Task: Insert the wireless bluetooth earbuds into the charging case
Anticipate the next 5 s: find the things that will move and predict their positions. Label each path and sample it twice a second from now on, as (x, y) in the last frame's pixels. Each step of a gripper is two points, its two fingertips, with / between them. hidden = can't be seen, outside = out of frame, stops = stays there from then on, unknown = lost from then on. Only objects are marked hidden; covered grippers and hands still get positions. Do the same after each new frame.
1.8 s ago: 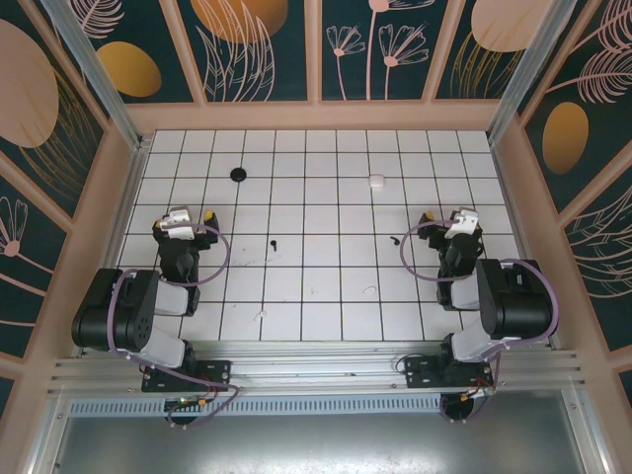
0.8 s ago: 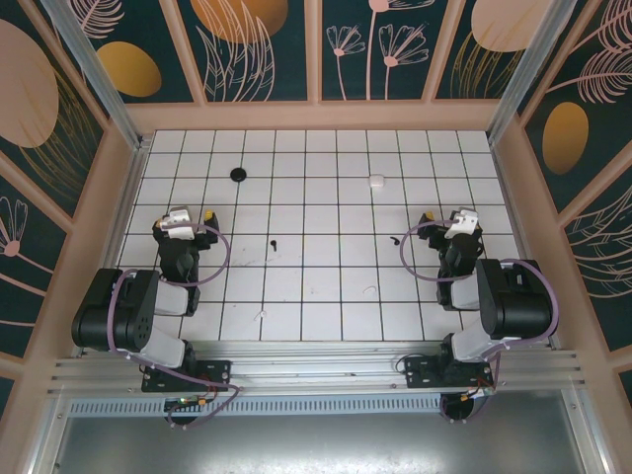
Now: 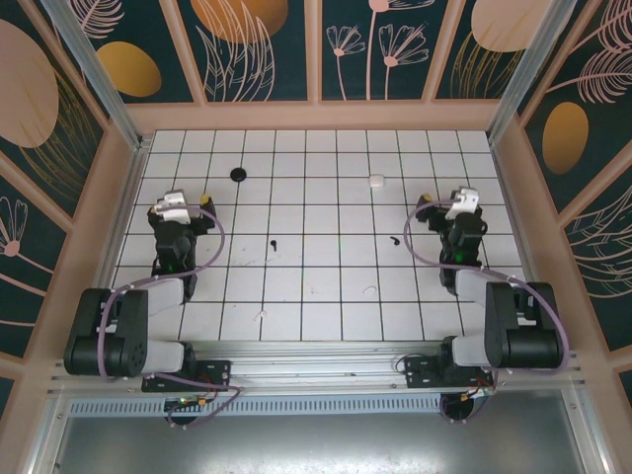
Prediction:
white charging case: (376, 182) (376, 182) hidden hidden hidden hidden hidden (313, 232) (316, 237) (315, 231) (310, 214)
robot's left gripper: (165, 203)/(201, 197) (191, 190)/(221, 183) (269, 216)/(297, 220) (288, 218)/(312, 224) (291, 218)/(312, 224) (275, 208)/(301, 213) (254, 202)/(283, 204) (276, 222)/(292, 229) (305, 234)/(314, 240) (315, 236)/(316, 237) (306, 216)/(308, 217)
robot's right gripper: (428, 196)/(462, 202) (391, 163)/(420, 173) (368, 177)/(396, 182) (370, 181)/(391, 184) (369, 183)/(383, 184) (356, 195)/(368, 193) (325, 216)/(334, 208) (318, 240)/(324, 229) (318, 240)/(323, 229) (321, 242)/(327, 229) (339, 218)/(357, 201)

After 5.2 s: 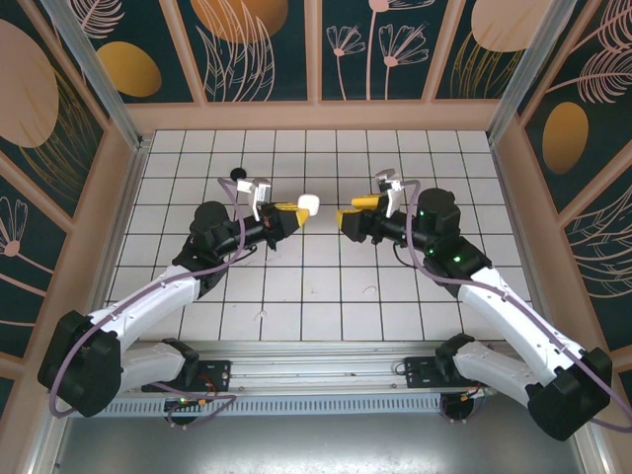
white charging case: (308, 205) (310, 205) (313, 212) (313, 214) (319, 207) (321, 206) (319, 210) (318, 213) stops
robot's left gripper: (304, 210)/(306, 211) (308, 209)/(308, 210) (312, 218)/(312, 219) (309, 218)/(310, 219) (317, 213)/(317, 214) (317, 210)/(317, 211) (315, 215)/(316, 217) (315, 221)/(317, 230) (314, 222)/(316, 232) (316, 222)/(317, 228) (315, 223)/(315, 223)
robot's right gripper: (338, 213)/(353, 203) (322, 208)/(332, 203) (304, 203)/(310, 201) (315, 208)/(322, 205) (318, 215)/(321, 213) (326, 209)/(330, 204) (319, 211)/(321, 208) (319, 217)/(320, 214) stops

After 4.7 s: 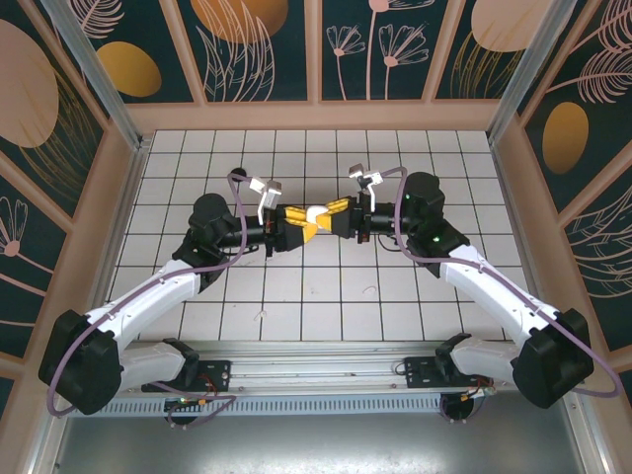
white charging case: (317, 216) (316, 218) (313, 222) (306, 223) (289, 220) (245, 220) (224, 225) (213, 228) (210, 229) (211, 229) (232, 232)
robot's left gripper: (316, 220)/(317, 228) (315, 223)/(315, 223) (310, 231)/(310, 232) (305, 229)/(305, 230) (284, 227)/(285, 228) (245, 229)/(245, 229) (224, 234)/(225, 234) (215, 237)/(216, 238) (212, 239)/(213, 239) (213, 239)/(214, 239) (233, 242)/(234, 243)
robot's right gripper: (319, 218)/(320, 214) (318, 218)/(320, 213) (316, 218)/(319, 211) (319, 216)/(326, 210) (332, 210)/(344, 209) (300, 266)/(311, 269) (259, 308)/(269, 310) (253, 318)/(266, 320) (254, 320)/(266, 322) (261, 311)/(268, 313) (286, 286)/(292, 287)

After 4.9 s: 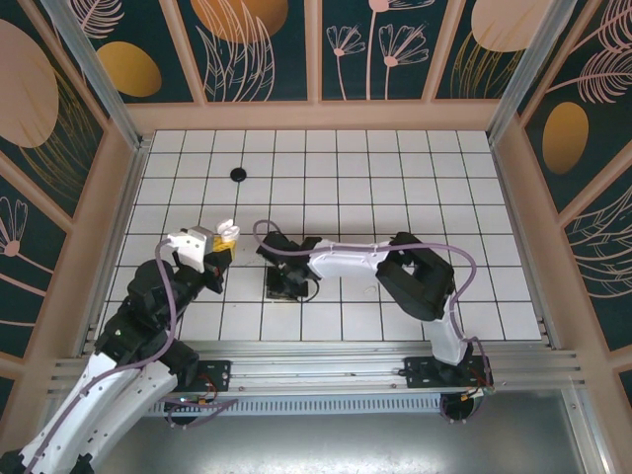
white charging case: (228, 232) (250, 232) (261, 233) (261, 234) (262, 236) (262, 236) (262, 237) (266, 238) (284, 230) (306, 220) (317, 215)
robot's left gripper: (228, 241)/(229, 241) (249, 240)/(250, 240) (259, 241)/(260, 241) (260, 243)/(261, 244) (260, 244)/(261, 244) (260, 244)/(261, 244) (260, 244)/(261, 244) (264, 245)/(264, 245) (276, 251)/(277, 251) (299, 234)/(300, 235) (320, 222)/(320, 223)
robot's right gripper: (275, 296)/(281, 296) (327, 262)/(341, 261) (325, 259)/(335, 259) (321, 259)/(329, 259) (324, 259)/(332, 259) (328, 259)/(336, 258) (329, 263)/(336, 262) (332, 261)/(335, 261) (343, 245)/(346, 245) (349, 210)/(352, 210) (340, 205)/(343, 205)

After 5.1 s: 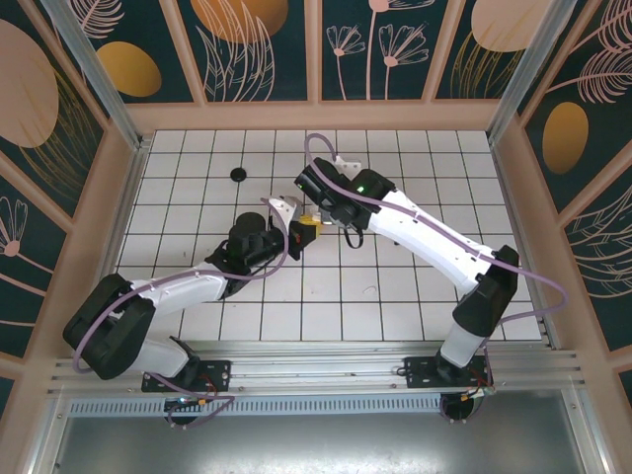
white charging case: (317, 214) (292, 230) (282, 239) (285, 239) (290, 238) (293, 237) stops
robot's left gripper: (317, 222)/(318, 222) (284, 248)/(285, 248) (281, 247)/(282, 248) (281, 246)/(282, 246) (288, 245)/(289, 246) (292, 245)/(292, 246) stops
robot's right gripper: (343, 206)/(347, 206) (358, 256)/(361, 256) (346, 264)/(353, 263) (340, 254)/(351, 253) (356, 268)/(362, 272) (348, 264)/(352, 266) (349, 264)/(350, 265) (344, 260)/(345, 260) (339, 253)/(340, 253) (347, 249)/(357, 253) (346, 258)/(355, 260)

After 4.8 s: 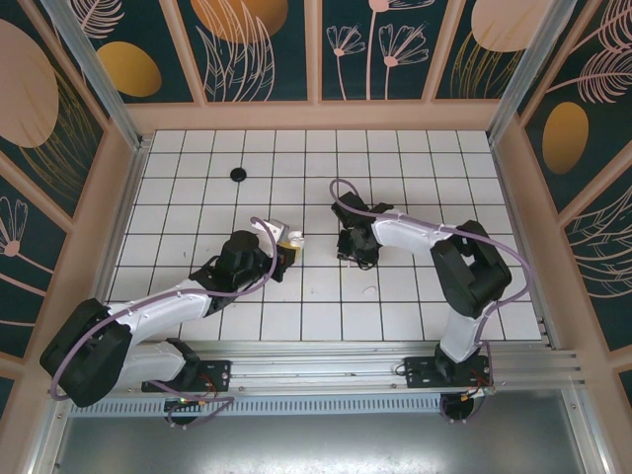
white charging case: (296, 239) (296, 239) (298, 239) (308, 241) (322, 242) (323, 240) (322, 237) (321, 235) (321, 235) (320, 234) (314, 232)
robot's left gripper: (294, 248)/(294, 248) (294, 248)/(294, 248) (294, 248)/(294, 248) (304, 248)/(305, 249) (319, 250)/(319, 251) (321, 246)/(321, 246) (320, 244)/(321, 245) (319, 242)/(319, 243) (319, 242)/(319, 243) (318, 241)/(319, 241) (315, 238)/(316, 238)
robot's right gripper: (346, 257)/(356, 260) (345, 257)/(353, 259) (348, 258)/(352, 259) (350, 222)/(353, 223) (335, 212)/(337, 211) (323, 220)/(324, 219) (319, 222)/(320, 221) (320, 225)/(321, 225) (322, 227)/(323, 227) (317, 235)/(326, 228) (318, 232)/(335, 223)

